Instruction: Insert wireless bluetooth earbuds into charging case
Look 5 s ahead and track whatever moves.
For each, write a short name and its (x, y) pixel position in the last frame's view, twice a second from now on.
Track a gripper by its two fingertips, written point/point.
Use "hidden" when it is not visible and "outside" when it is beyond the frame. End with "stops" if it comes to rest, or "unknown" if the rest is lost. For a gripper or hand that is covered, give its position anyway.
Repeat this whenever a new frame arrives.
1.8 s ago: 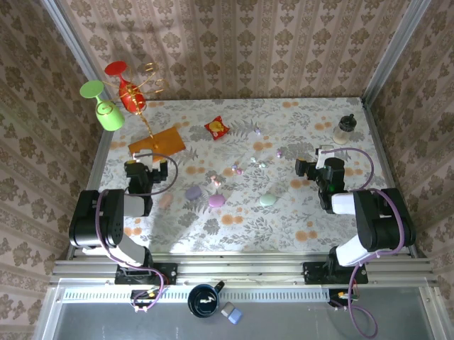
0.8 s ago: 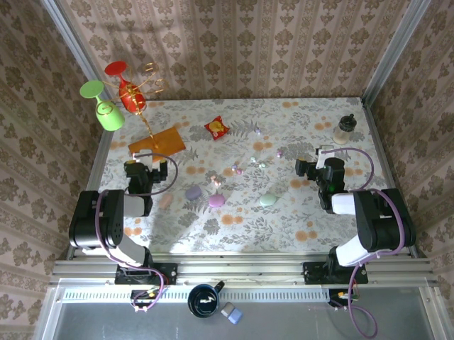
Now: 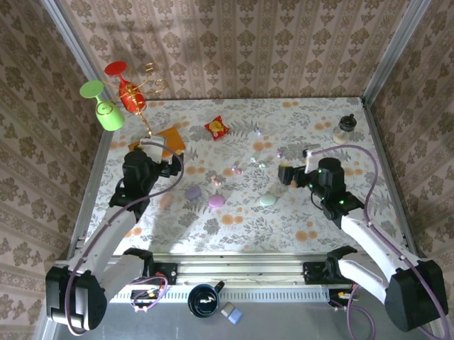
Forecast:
lavender charging case: (193, 193) (193, 193) hidden hidden hidden hidden (233, 178) (233, 179) (235, 180) (239, 170) (242, 159)
robot's left gripper: (151, 145)/(178, 151) (173, 164)/(194, 179) (185, 185)/(199, 203) (187, 188)/(197, 203) (190, 192)/(195, 199) (197, 176)/(202, 184) (225, 172)/(228, 181) (229, 174)/(231, 184) (228, 177)/(230, 187) (224, 167)/(231, 188) (218, 157)/(233, 178)
robot's right gripper: (281, 165)/(304, 159) (250, 194)/(268, 178) (243, 197)/(260, 180) (243, 197)/(260, 180) (244, 198)/(260, 181) (252, 177)/(271, 174) (243, 176)/(252, 180) (233, 175)/(239, 179) (231, 178)/(234, 179) (235, 173)/(238, 175) (249, 155)/(249, 158)

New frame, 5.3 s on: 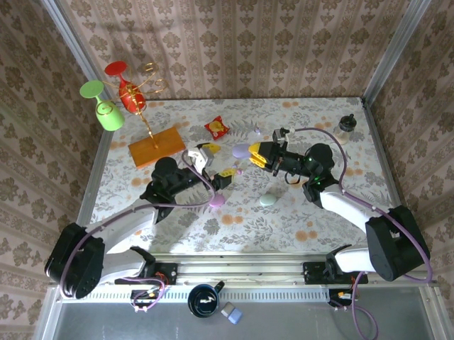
lavender charging case: (242, 151) (236, 152) (236, 152) (236, 152) (236, 152) (235, 154) (234, 157) (233, 157) (233, 157) (231, 155) (221, 154)
robot's left gripper: (222, 149)/(235, 169) (233, 148)/(240, 168) (237, 147)/(241, 164) (239, 149)/(242, 165) (239, 149)/(241, 160) (238, 152)/(240, 161) (235, 157)/(237, 166) (235, 158)/(237, 167) (234, 158)/(237, 166) (235, 160)/(237, 168) (222, 157)/(225, 165)
robot's right gripper: (249, 150)/(248, 153) (244, 151)/(243, 154) (244, 151)/(242, 154) (244, 150)/(242, 154) (244, 150)/(242, 154) (246, 149)/(244, 158) (240, 160)/(250, 147) (231, 164)/(245, 145) (232, 154)/(247, 138) (232, 150)/(248, 136) (246, 151)/(261, 140)

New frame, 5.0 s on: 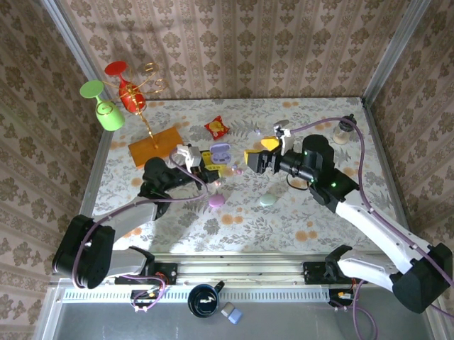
lavender charging case: (221, 154) (211, 150) (213, 153) (215, 156) (216, 157) stops
lavender earbud: (258, 131) (258, 131) (258, 131) (257, 132) (257, 134) (258, 138) (261, 154) (260, 161) (259, 163) stops
mint green earbud: hidden (262, 165) (262, 165) (262, 165) (262, 165) (262, 165) (262, 165) (262, 166) (260, 169) (256, 172) (256, 172)
robot's left gripper: (222, 157)/(225, 164) (213, 152)/(217, 159) (215, 156)/(219, 162) (217, 159)/(221, 165) (217, 160)/(221, 166) stops
robot's right gripper: (246, 150)/(262, 140) (244, 146)/(258, 146) (248, 123)/(260, 126) (249, 122)/(260, 125) (251, 128)/(257, 130) (253, 133)/(257, 134) (257, 149)/(260, 150) (258, 155)/(264, 157) (255, 162)/(261, 164) (258, 153)/(264, 155) (255, 157)/(260, 159)

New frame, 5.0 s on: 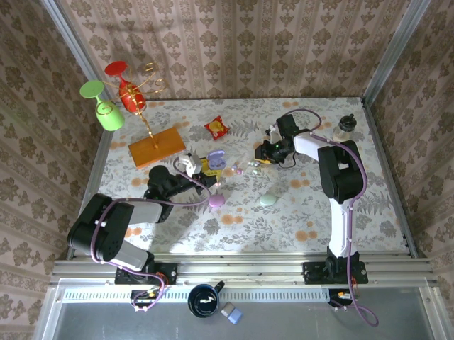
lavender charging case: (216, 160) (216, 160) (216, 160) (217, 161) (218, 162) (220, 165) (222, 167) (223, 167) (223, 167) (223, 167) (214, 164)
lavender earbud: (257, 164) (256, 164) (256, 164) (257, 165) (258, 165) hidden hidden hidden hidden hidden (212, 168)
robot's right gripper: (255, 157)/(260, 159) (255, 160)/(260, 162) (254, 161)/(258, 163) (254, 162)/(257, 163) (260, 161)/(263, 161) (249, 166)/(252, 165) (228, 164)/(231, 162) (222, 169)/(225, 167) (219, 168)/(222, 167) (216, 168)/(222, 165) (237, 155)/(244, 153)

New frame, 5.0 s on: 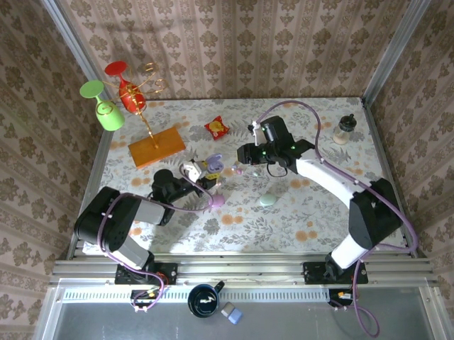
lavender charging case: (214, 164) (205, 160) (205, 160) (197, 157) (190, 153) (181, 151) (173, 150) (164, 149) (164, 150) (174, 153) (197, 160)
lavender earbud: (212, 168) (203, 164) (203, 164) (195, 161) (188, 158) (180, 156) (172, 155) (164, 154) (164, 155) (173, 158) (195, 165)
robot's left gripper: (214, 165)/(219, 172) (206, 162)/(211, 168) (206, 162)/(211, 168) (206, 162)/(211, 168) (195, 157)/(202, 162) (171, 154)/(178, 157) (165, 154)/(173, 155) (165, 154)/(173, 155) (165, 154)/(173, 155) (170, 154)/(178, 157) (199, 162)/(204, 169)
robot's right gripper: (237, 155)/(244, 154) (232, 161)/(240, 161) (231, 167)/(238, 167) (226, 162)/(232, 163) (228, 161)/(235, 160) (224, 157)/(232, 153) (228, 164)/(235, 159) (230, 167)/(236, 161) (231, 167)/(234, 163) (233, 167)/(237, 164) (246, 166)/(249, 164)

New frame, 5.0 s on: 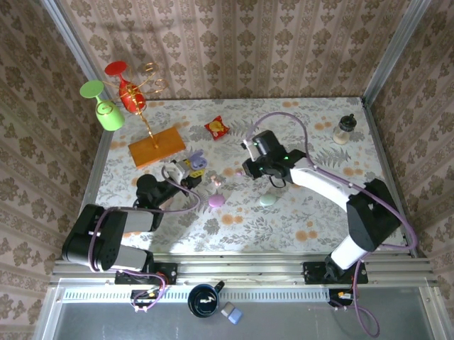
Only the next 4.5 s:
lavender charging case: (197, 160) (213, 169) (219, 173) (218, 173) (218, 173) (218, 173) (218, 173) (218, 174) (217, 169) (218, 151)
lavender earbud: (195, 165) (209, 174) (214, 176) (214, 176) (214, 176) (214, 176) (214, 176) hidden hidden hidden
lavender earbud: hidden (240, 174) (225, 176) (224, 176) (222, 176) (221, 176) (221, 176) hidden hidden hidden
robot's left gripper: (198, 162)/(204, 169) (214, 171)/(217, 179) (220, 175)/(221, 183) (220, 177)/(222, 184) (219, 176)/(221, 184) (219, 175)/(221, 183) (219, 174)/(221, 182) (219, 175)/(221, 183) (217, 169)/(220, 177) (214, 147)/(219, 154)
robot's right gripper: (245, 166)/(249, 164) (240, 173)/(242, 171) (225, 175)/(227, 172) (222, 176)/(223, 173) (220, 176)/(222, 174) (220, 176)/(223, 172) (219, 177)/(225, 169) (217, 165)/(226, 154) (215, 159)/(225, 151) (227, 145)/(236, 152)

